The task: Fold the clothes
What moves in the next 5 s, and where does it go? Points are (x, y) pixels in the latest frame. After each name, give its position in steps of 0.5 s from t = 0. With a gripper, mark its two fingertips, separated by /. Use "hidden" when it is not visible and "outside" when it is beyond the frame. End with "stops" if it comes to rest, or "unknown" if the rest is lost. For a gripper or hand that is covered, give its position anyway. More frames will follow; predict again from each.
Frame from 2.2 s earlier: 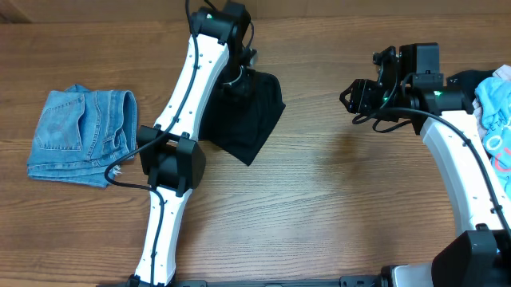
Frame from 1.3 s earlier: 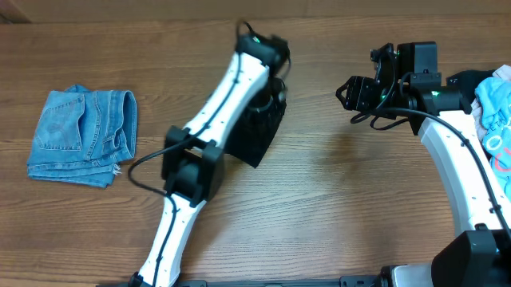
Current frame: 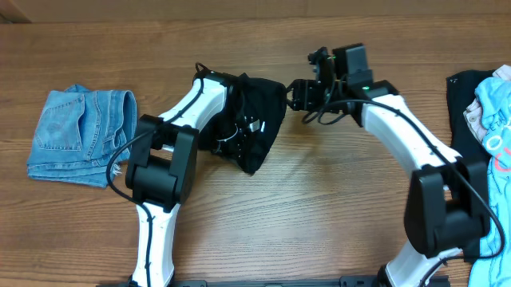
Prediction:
folded black garment: (244, 120) (244, 120) (244, 120) (248, 131) (253, 145) (254, 143) (259, 142) (228, 121) (147, 105) (109, 124) (114, 128)
robot's left gripper: (243, 167)/(243, 167) (232, 153)/(233, 153) (235, 134)/(252, 137) (256, 160)/(256, 160) (244, 141)/(264, 148) (207, 132)/(236, 132) (246, 141)/(247, 140) (219, 99)/(220, 99) (109, 117)/(110, 117) (48, 155)/(71, 137) (90, 111)/(100, 106)
robot's right gripper: (281, 97)/(298, 98) (275, 102)/(281, 102) (297, 105)/(301, 105) (298, 104)/(312, 107) (295, 109)/(313, 113) (309, 118)/(326, 124) (308, 122)/(324, 128) (309, 125)/(324, 131) (310, 124)/(324, 130) (311, 117)/(326, 123) (312, 122)/(326, 128)

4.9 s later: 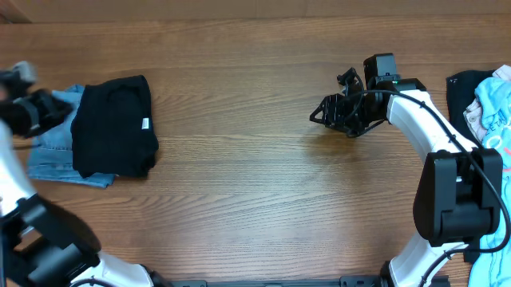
robot's left gripper: (73, 110)/(77, 108) (91, 131)/(106, 124) (121, 90)/(164, 92) (149, 118)/(192, 117) (150, 119)/(193, 116) (150, 118)/(193, 116) (150, 118)/(193, 116) (150, 118)/(193, 116) (150, 118)/(193, 116) (150, 76)/(195, 81) (131, 123)/(181, 134)
robot's right gripper: (312, 120)/(326, 125) (326, 88)/(345, 88) (351, 105)/(392, 96) (352, 134)/(393, 127) (364, 127)/(410, 122) (364, 166)/(408, 160) (354, 181)/(394, 175) (351, 183)/(390, 178) stops

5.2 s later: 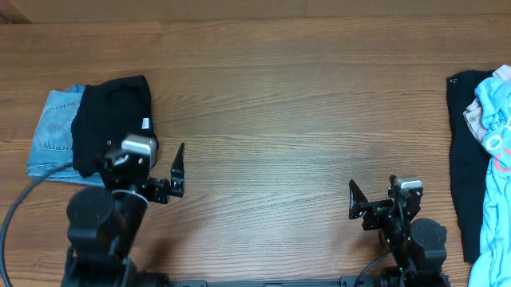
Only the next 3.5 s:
robot's left gripper: (129, 136)/(179, 145) (132, 166)/(180, 172) (136, 166)/(181, 168) (142, 168)/(185, 170) stops

